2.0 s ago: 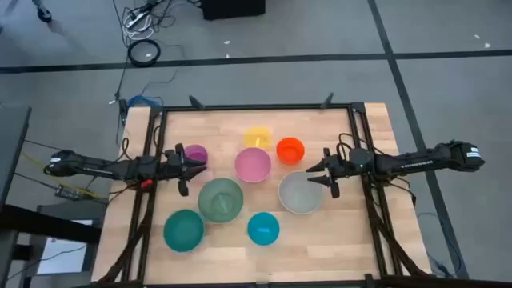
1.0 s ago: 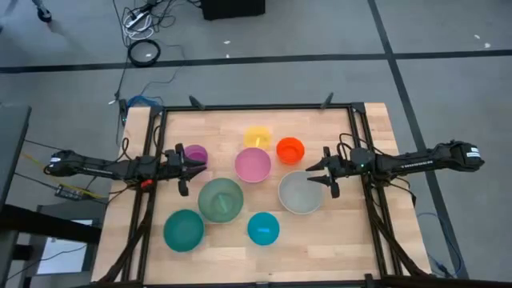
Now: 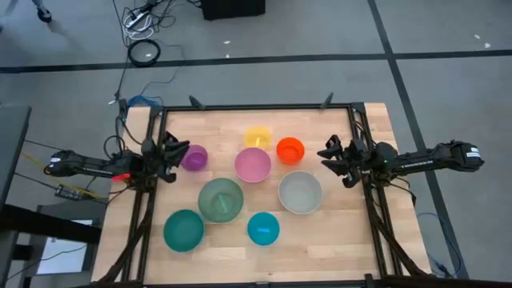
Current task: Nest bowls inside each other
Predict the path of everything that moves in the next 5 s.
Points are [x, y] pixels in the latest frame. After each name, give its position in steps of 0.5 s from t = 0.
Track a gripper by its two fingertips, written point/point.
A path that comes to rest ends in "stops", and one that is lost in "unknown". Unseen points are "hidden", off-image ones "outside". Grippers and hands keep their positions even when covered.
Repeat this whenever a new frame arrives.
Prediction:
dark teal bowl: [184, 230] [184, 230] [184, 230] [184, 230] [184, 230] [184, 230] [184, 231] [188, 232] [192, 234] [192, 236] [193, 238]
robot's left gripper: [190, 143]/[190, 147] [195, 140]/[195, 144] [200, 160]/[201, 164] [177, 199]/[178, 204] [173, 209]/[174, 214] [175, 211]/[176, 217] [181, 212]/[183, 217] [187, 213]/[188, 213] [189, 217]/[189, 218] stops
robot's right gripper: [322, 161]/[318, 154] [318, 147]/[317, 139] [309, 147]/[312, 143] [326, 178]/[329, 175] [332, 195]/[335, 190] stops

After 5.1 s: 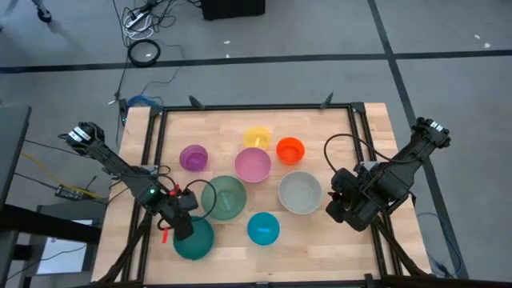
gray bowl: [301, 192] [301, 192] [301, 192] [301, 192] [301, 192] [301, 192] [296, 192] [264, 188] [229, 188] [228, 195] [227, 196]
robot's left gripper: [191, 220]/[191, 221] [189, 221]/[191, 226] [190, 215]/[192, 221] [209, 192]/[210, 199] [189, 161]/[191, 169] [186, 162]/[188, 168] [187, 163]/[189, 170] [186, 158]/[189, 164] [186, 158]/[189, 165] [186, 158]/[189, 165] [186, 173]/[189, 180]
robot's right gripper: [329, 194]/[334, 188] [329, 194]/[333, 187] [327, 191]/[331, 184] [317, 192]/[321, 186] [293, 205]/[296, 199] [299, 219]/[301, 213] [299, 212]/[299, 212] [247, 209]/[247, 209] [228, 208]/[228, 207] [230, 213]/[229, 207] [256, 188]/[256, 181]

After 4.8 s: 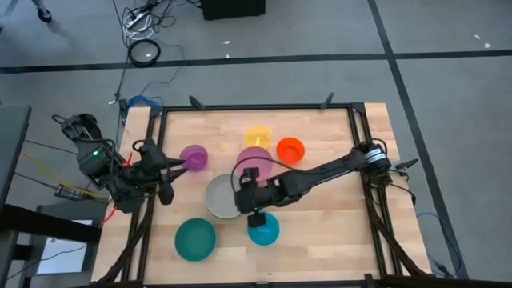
pink bowl: [254, 164] [254, 164] [254, 164] [254, 164] [258, 162] [245, 168] [231, 183] [230, 190] [230, 198] stops
robot's left gripper: [186, 162]/[189, 169] [188, 180]/[190, 187] [188, 182]/[190, 189] [188, 182]/[191, 188] [188, 181]/[191, 188] [188, 181]/[191, 188] [188, 182]/[191, 188] [188, 182]/[191, 188] [188, 182]/[191, 188] [188, 182]/[191, 188] [181, 208]/[183, 214]
robot's right gripper: [241, 199]/[240, 192] [263, 184]/[263, 177] [259, 182]/[259, 176] [257, 185]/[257, 178] [259, 181]/[259, 180] [246, 194]/[246, 194] [233, 206]/[233, 206] [233, 210]/[233, 206] [232, 210]/[232, 205] [232, 213]/[231, 205] [252, 195]/[252, 187]

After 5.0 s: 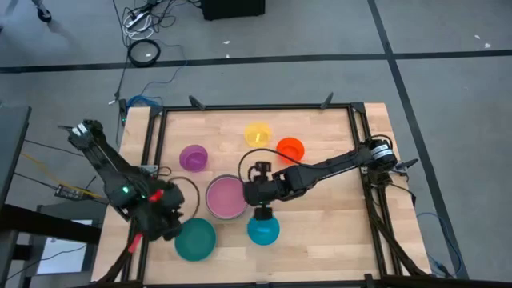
dark teal bowl: [195, 239] [195, 239] [195, 239] [195, 239] [204, 220] [214, 204] [226, 196] stops
robot's left gripper: [181, 208]/[183, 214] [178, 219]/[182, 226] [179, 225]/[185, 232] [179, 223]/[185, 230] [184, 225]/[184, 226] [206, 177]/[206, 178] [212, 180]/[214, 182] [213, 182]/[219, 188] [210, 180]/[215, 187] [213, 177]/[218, 183] [214, 181]/[219, 187]
robot's right gripper: [252, 195]/[252, 187] [280, 197]/[281, 190] [282, 199]/[283, 192] [282, 200]/[283, 192] [282, 199]/[283, 192] [281, 195]/[282, 187] stops

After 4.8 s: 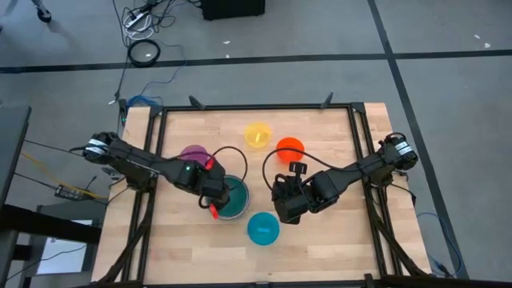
orange bowl: [290, 150] [290, 150] [290, 150] [290, 150] [290, 150] [290, 150] [286, 152] [279, 153] [272, 155] [242, 184] [230, 195]
robot's left gripper: [212, 183]/[218, 189] [218, 176]/[224, 182] [221, 179]/[227, 185] [226, 185]/[231, 191] [204, 159]/[208, 168] [193, 166]/[197, 175] [193, 168]/[198, 177] [193, 168]/[198, 176] [189, 165]/[195, 173] stops
robot's right gripper: [281, 193]/[282, 186] [280, 192]/[282, 185] [280, 192]/[281, 185] [280, 190]/[281, 183] [290, 164]/[293, 158] [280, 160]/[284, 155] [282, 164]/[286, 159] [279, 163]/[281, 161] [264, 173]/[265, 173] [241, 203]/[241, 203] [230, 207]/[230, 207]

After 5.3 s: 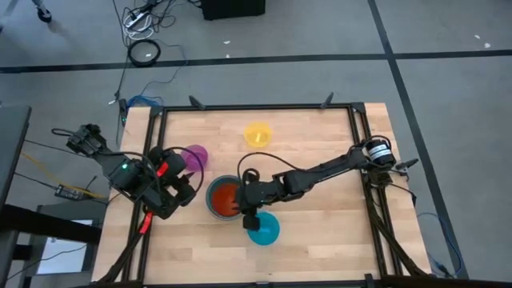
blue bowl: [263, 229] [263, 229] [263, 229] [263, 229] [266, 229] [260, 222] [234, 202] [228, 198] stops
robot's left gripper: [188, 165]/[194, 173] [188, 166]/[193, 174] [188, 166]/[194, 174] [188, 166]/[194, 174] [188, 166]/[194, 173] [188, 165]/[194, 173] [190, 163]/[196, 171] [190, 163]/[196, 171] [190, 163]/[196, 171] [188, 159]/[193, 167] [196, 175]/[195, 183]
robot's right gripper: [233, 210]/[233, 204] [271, 208]/[272, 201] [273, 220]/[275, 211] [272, 222]/[274, 214] [272, 219]/[273, 215] [265, 215]/[265, 215] [235, 187]/[235, 187] [232, 188]/[232, 185] [236, 183]/[238, 176] [271, 172]/[273, 165] [283, 185]/[285, 178]

